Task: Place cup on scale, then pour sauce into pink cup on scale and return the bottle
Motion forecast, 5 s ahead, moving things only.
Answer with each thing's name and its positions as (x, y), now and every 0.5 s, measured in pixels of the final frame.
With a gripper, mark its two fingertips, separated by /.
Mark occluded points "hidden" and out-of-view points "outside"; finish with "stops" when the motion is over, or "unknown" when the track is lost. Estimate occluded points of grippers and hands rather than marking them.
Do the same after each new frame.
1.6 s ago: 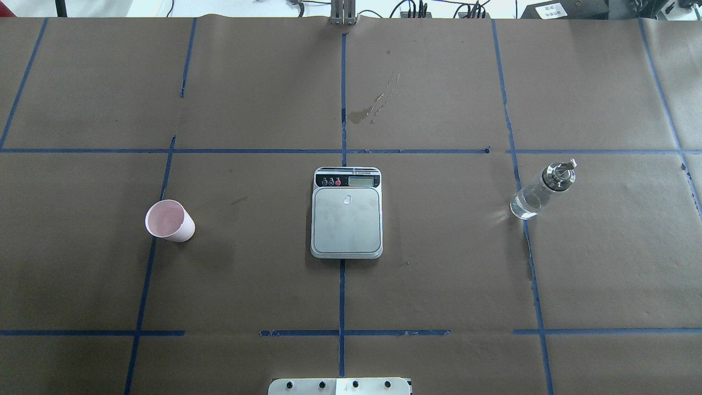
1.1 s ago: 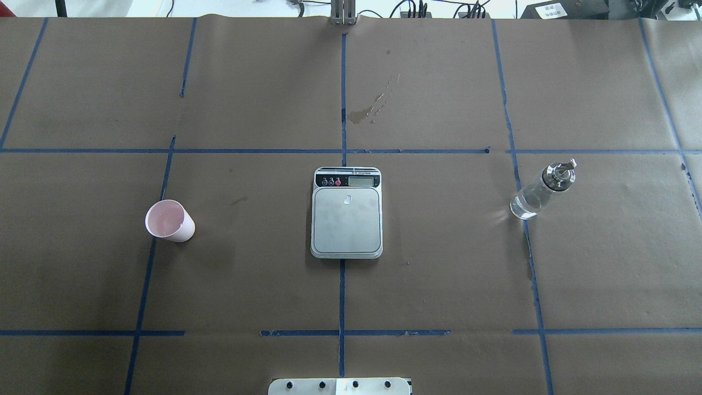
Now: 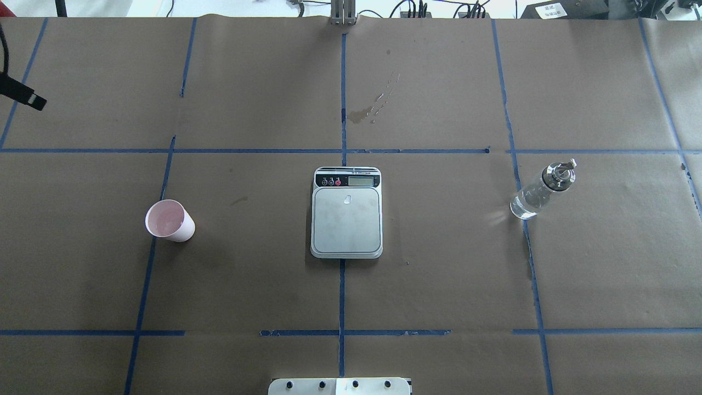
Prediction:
pink cup: (170, 221) (170, 221) (170, 221) (170, 221) (170, 221) (170, 221) (171, 215) (173, 204) (217, 198) (291, 195) (357, 193)
robot's left gripper: (10, 91)/(46, 107) (70, 117)/(108, 130) (94, 153)/(134, 158) (121, 201)/(163, 198) (128, 216)/(171, 210) (130, 220)/(172, 215) (146, 223)/(163, 221) (153, 214)/(154, 214) (198, 183)/(199, 183) (311, 182)/(313, 181) (339, 200)/(340, 200)

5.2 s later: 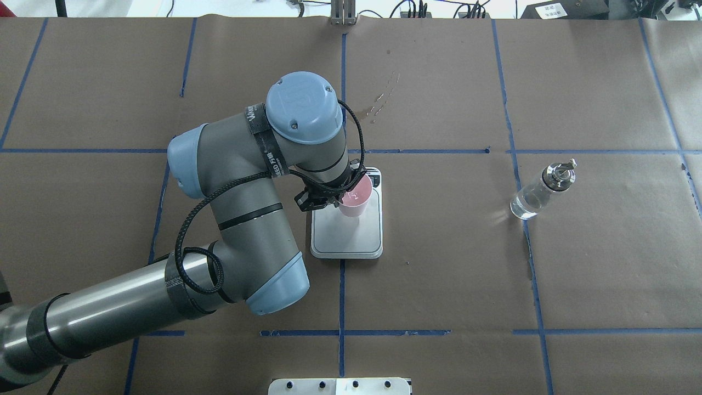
robot's left gripper: (337, 203)/(338, 202) (333, 210)/(334, 209) (323, 216)/(336, 210) (309, 219)/(353, 200) (298, 202)/(345, 183) (250, 163)/(300, 146) (174, 124)/(227, 117) (74, 105)/(126, 116) outside/(34, 107) outside/(7, 102) outside/(2, 98)
robot's right gripper: outside outside outside outside (694, 172)/outside (594, 205)/(646, 212) (540, 226)/(591, 229) (533, 212)/(580, 213) (541, 201)/(589, 202) (522, 203)/(568, 203) (516, 205)/(561, 204)

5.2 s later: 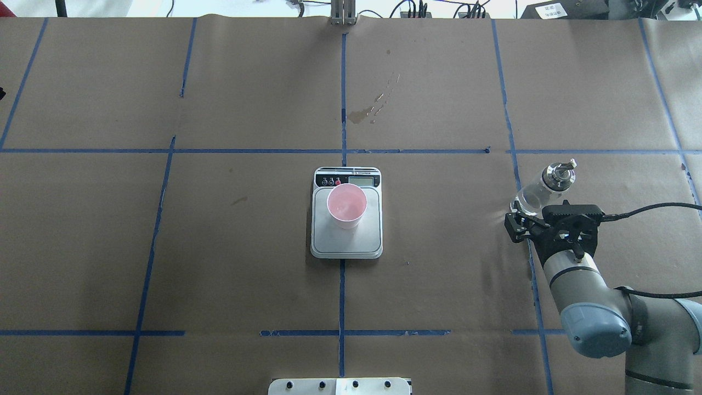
clear glass bottle with metal spout: (542, 191) (543, 190) (542, 186) (528, 175) (504, 160) (484, 153) (466, 153) (446, 163) (437, 168) (437, 165) (436, 161)
robot's right gripper: (517, 204)/(562, 203) (523, 195)/(567, 195) (519, 189)/(558, 189) (515, 174)/(547, 172) (490, 163)/(523, 157) (469, 155)/(501, 142) (458, 159)/(484, 138) (437, 171)/(453, 147) (436, 182)/(444, 158) (441, 173)/(440, 148) (445, 166)/(439, 143)

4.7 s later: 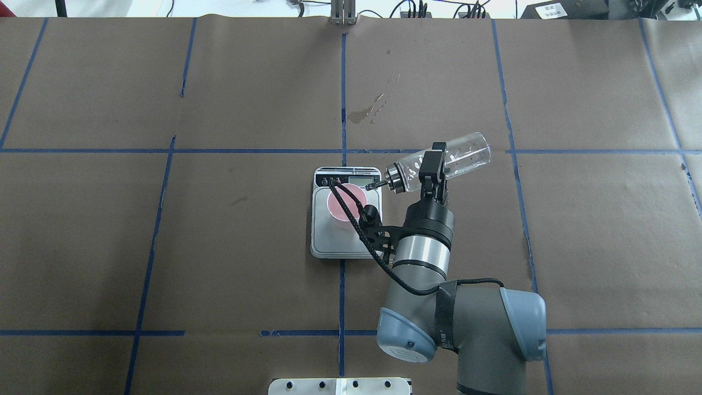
clear glass bottle with metal spout: (438, 163) (435, 159) (433, 156) (430, 152) (432, 160) (433, 168) (437, 177) (451, 187) (475, 171) (499, 156) (516, 156)
robot's right gripper: (443, 170)/(440, 146) (444, 164)/(436, 142) (443, 159)/(429, 138) (437, 157)/(425, 135) (437, 164)/(435, 142) (431, 176)/(442, 155) (429, 182)/(451, 162) (435, 190)/(464, 173) (452, 182)/(484, 169) (481, 163)/(512, 154) (496, 167)/(526, 162)

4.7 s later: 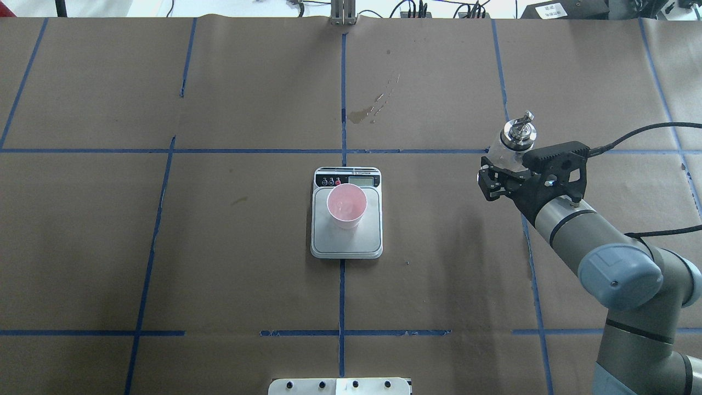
clear glass bottle with metal spout: (508, 150) (520, 159) (533, 167) (541, 174) (540, 181) (540, 183) (544, 185) stops
robot's right gripper: (485, 161)/(515, 154) (502, 170)/(531, 166) (517, 173)/(545, 169) (522, 177)/(550, 173) (520, 181)/(548, 176) (516, 185)/(556, 178) (527, 201)/(567, 193) (523, 211)/(563, 203) (533, 240)/(577, 231) (538, 271)/(589, 263) (550, 213)/(608, 214)

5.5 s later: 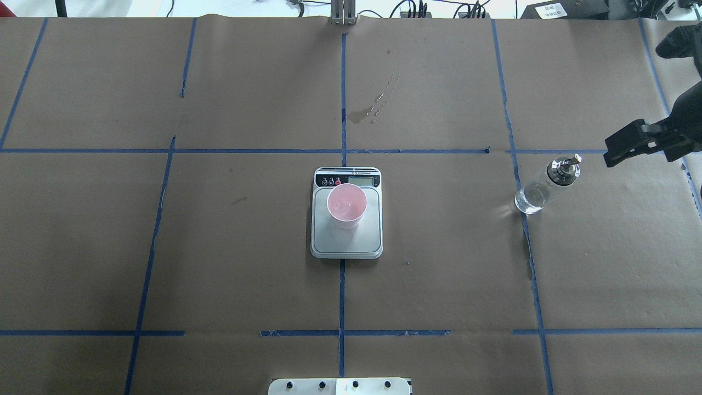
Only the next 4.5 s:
robot's right gripper: (610, 162)/(665, 156) outside outside outside outside outside outside stops

